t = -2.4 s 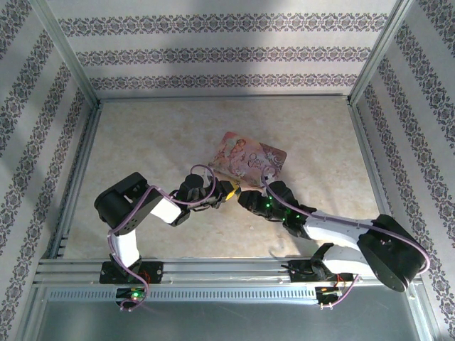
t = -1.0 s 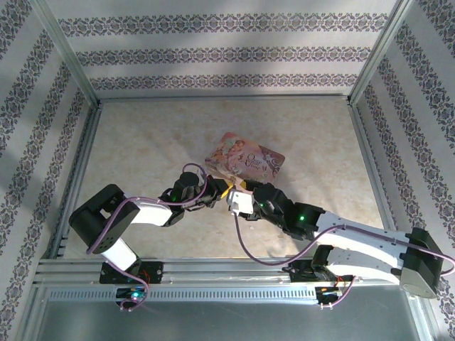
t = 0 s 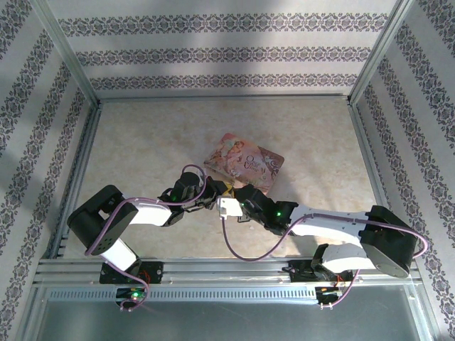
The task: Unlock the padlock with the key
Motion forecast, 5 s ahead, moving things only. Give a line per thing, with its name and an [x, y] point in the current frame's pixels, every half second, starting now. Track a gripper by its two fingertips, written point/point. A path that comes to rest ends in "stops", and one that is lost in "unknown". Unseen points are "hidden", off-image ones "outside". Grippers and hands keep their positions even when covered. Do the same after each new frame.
small blue padlock: hidden hidden hidden hidden hidden hidden [230, 183] [232, 185] [238, 190] [238, 191] [233, 191]
robot's left gripper: [229, 188]/[229, 188] [229, 188]/[229, 188] [228, 187]/[229, 187] [228, 186]/[228, 186] [227, 183]/[227, 183] [226, 183]/[226, 183] [226, 187]/[229, 183] [207, 183]/[213, 175] [184, 181]/[195, 175] [181, 185]/[194, 179] [179, 185]/[193, 178]
robot's right gripper: [233, 202]/[233, 194] [232, 199]/[233, 193] [233, 194]/[233, 193] [233, 193]/[233, 193] [231, 189]/[231, 189] [230, 189]/[230, 189] [229, 188]/[229, 188] [233, 191]/[233, 191] [240, 197]/[240, 197] [238, 199]/[238, 199] [239, 200]/[243, 201]

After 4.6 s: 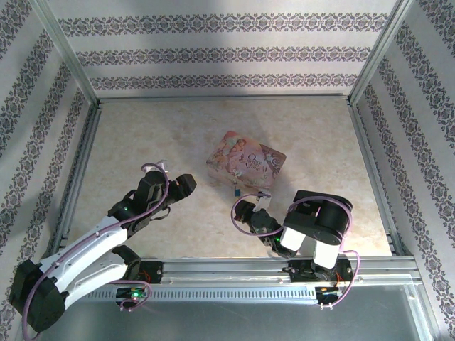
pink illustrated tin box: [246, 163] [246, 163] [246, 163] [246, 163] [246, 163] [245, 162] [238, 162] [233, 162] stops
small silver key: [237, 198] [227, 195] [226, 194] [225, 192] [225, 191] [226, 191] [230, 191] stops
robot's left gripper: [181, 185]/[193, 179] [177, 184]/[192, 177] [170, 175]/[187, 166] [193, 157]/[209, 152] [208, 155]/[222, 152] [207, 162]/[220, 160] [203, 172]/[215, 169] [202, 181]/[214, 177] stops
robot's right gripper: [238, 199]/[238, 199] [239, 199]/[244, 201] [243, 191]/[259, 196] [259, 191]/[272, 199] [249, 196]/[263, 204] [246, 184]/[259, 193] [257, 173]/[271, 180] [250, 162]/[262, 166] [244, 180]/[255, 180] [237, 188]/[248, 188] [232, 183]/[240, 183]

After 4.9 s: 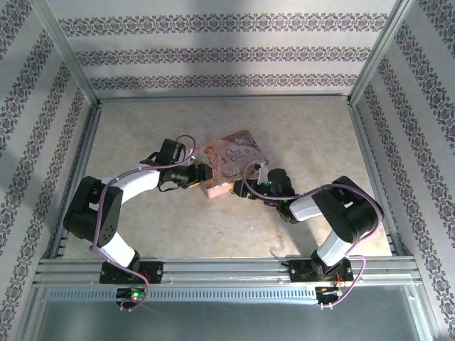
pink illustrated tin box: [232, 163] [231, 163] [230, 164] [230, 165] [230, 165] [229, 164] [228, 164] [225, 164] stops
small blue padlock: [235, 185] [233, 185] [234, 190] [235, 193] [235, 193] [236, 192] [236, 191] [237, 188] [242, 184] [254, 178] [262, 189]
small silver key: [232, 193] [230, 192] [232, 197] [231, 199] [232, 198] [232, 197] [233, 196] [233, 191] [238, 188] [249, 182] [258, 193]
robot's left gripper: [200, 182]/[213, 177] [200, 182]/[212, 177] [200, 182]/[212, 178] [200, 182]/[212, 178] [199, 182]/[211, 177] [198, 182]/[211, 178] [199, 185]/[211, 180] [200, 186]/[212, 181] [199, 187]/[212, 182] [190, 180]/[206, 176] [168, 174]/[188, 170]
robot's right gripper: [233, 183]/[241, 183] [231, 184]/[238, 184] [233, 187]/[238, 187] [235, 189]/[238, 189] [236, 189]/[236, 189] [237, 189]/[237, 189] [240, 186]/[240, 186] [243, 183]/[243, 183] [248, 180]/[248, 180] [257, 174]/[257, 174] [271, 177]/[271, 177]

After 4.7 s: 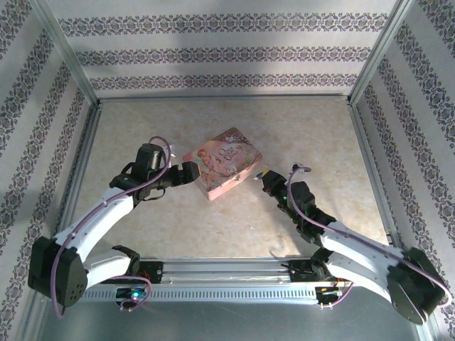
small blue padlock: [259, 175] [263, 198] [264, 219] [256, 229] [250, 232] [246, 232] stops
small silver key: [255, 179] [260, 203] [263, 225] [255, 235] [250, 237] [246, 238] stops
robot's left gripper: [180, 175]/[198, 171] [161, 173]/[183, 170] [150, 184]/[173, 180] [145, 186]/[168, 182] [144, 186]/[168, 181] [144, 186]/[168, 182] [143, 185]/[167, 180] [141, 181]/[165, 177] [122, 174]/[150, 169] [116, 174]/[145, 169] [117, 174]/[145, 169]
robot's right gripper: [266, 171]/[266, 171] [272, 188]/[272, 188] [265, 213]/[265, 213] [256, 221]/[256, 221] [249, 224]/[249, 224] [244, 225]/[244, 225] [241, 225]/[241, 225] [241, 213]/[250, 213] [274, 180]/[290, 180] [297, 169]/[320, 171] [302, 166]/[327, 169]

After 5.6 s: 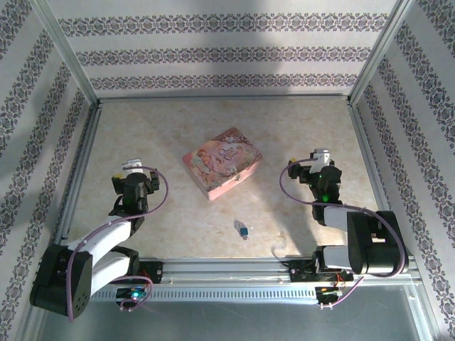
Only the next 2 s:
robot's left gripper: [122, 175]/[148, 170] [126, 169]/[152, 166] [132, 162]/[158, 162] [134, 159]/[158, 158] [133, 157]/[157, 157]

